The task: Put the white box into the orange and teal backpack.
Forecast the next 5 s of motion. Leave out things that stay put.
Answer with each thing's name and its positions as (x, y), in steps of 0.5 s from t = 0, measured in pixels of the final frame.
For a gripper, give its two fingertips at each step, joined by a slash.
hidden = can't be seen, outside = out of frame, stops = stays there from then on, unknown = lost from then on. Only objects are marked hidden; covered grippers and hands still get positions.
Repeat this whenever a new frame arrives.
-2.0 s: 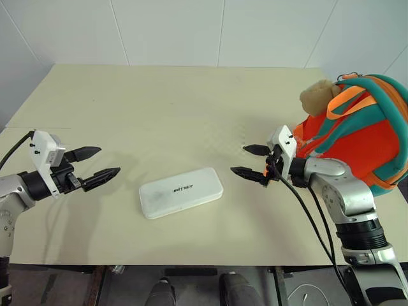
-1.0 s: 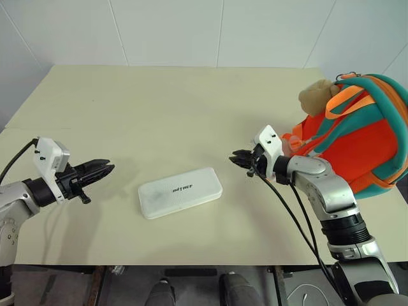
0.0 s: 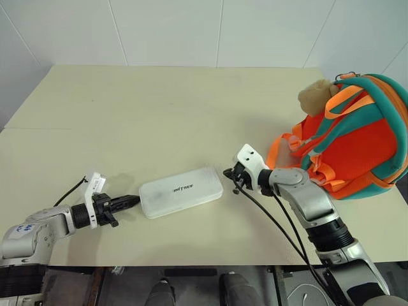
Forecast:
white box: (181, 193) (185, 198) (188, 203) (192, 208) (193, 209) (193, 209) (193, 209) (193, 209) (192, 208) (194, 203) (189, 200)
left gripper: (139, 197)/(140, 199) (143, 196)/(144, 199) (147, 196)/(148, 198) (150, 198)/(151, 200) (143, 191)/(147, 194) (131, 181)/(139, 183) (141, 194)/(149, 186) (153, 203)/(161, 194) (164, 203)/(175, 196) (170, 196)/(177, 193) (165, 193)/(172, 190)
right gripper: (224, 171)/(222, 173) (227, 182)/(226, 185) (231, 193)/(230, 196) (237, 201)/(236, 203) (243, 193)/(241, 201) (252, 176)/(244, 197) (251, 177)/(242, 201) (249, 178)/(240, 201) (242, 178)/(235, 201) (245, 177)/(237, 200) (275, 171)/(259, 192)

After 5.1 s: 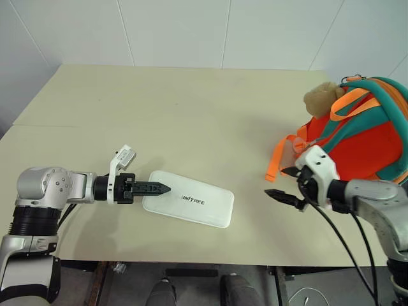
white box: (188, 199) (186, 194) (183, 180) (177, 169) (142, 130) (124, 112) (119, 106) (119, 103) (116, 97) (124, 106) (149, 136)
orange and teal backpack: (357, 138) (357, 138) (358, 138) (356, 137) (341, 132) (290, 129) (245, 135) (245, 146) stops
tan plush zipper charm: (322, 98) (323, 98) (327, 98) (323, 97) (304, 93) (245, 107) (193, 133) (190, 151) (194, 152) (197, 153) (198, 159)
left gripper: (164, 192)/(171, 189) (162, 187)/(169, 184) (159, 174)/(166, 171) (154, 165)/(160, 162) (121, 131)/(125, 126) (106, 116)/(109, 111) (100, 111)/(104, 106) (98, 110)/(101, 105) (87, 111)/(90, 104) (88, 118)/(93, 114) (115, 133)/(123, 139)
right gripper: (280, 170)/(264, 191) (315, 156)/(291, 169) (324, 150)/(305, 156) (311, 127)/(304, 127) (282, 106)/(278, 107) (239, 118)/(236, 120) (212, 147)/(210, 150) (221, 170)/(220, 173) (231, 173)/(229, 177) stops

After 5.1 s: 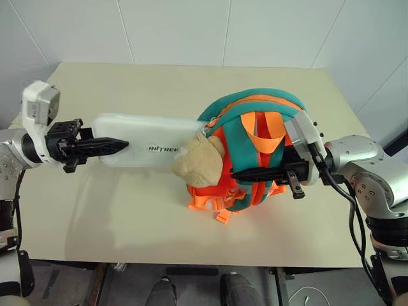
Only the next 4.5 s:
tan plush zipper charm: (198, 161) (197, 159) (194, 154) (192, 153) (192, 153) (199, 150) (193, 140) (172, 132) (161, 152) (170, 175)
left gripper: (120, 136)/(129, 143) (157, 135)/(164, 143) (197, 133)/(203, 141) (202, 132)/(207, 150) (179, 138)/(184, 165) (184, 144)/(190, 163) (180, 139)/(186, 148) (160, 132)/(165, 139) (153, 151)/(157, 157) (164, 173)/(167, 178)
right gripper: (231, 172)/(230, 176) (228, 172)/(227, 176) (225, 173)/(223, 176) (222, 173)/(221, 177) (222, 173)/(221, 177) (223, 172)/(222, 176) (223, 174)/(222, 178) (221, 179)/(220, 183) (219, 182)/(218, 185) (218, 180)/(217, 184)

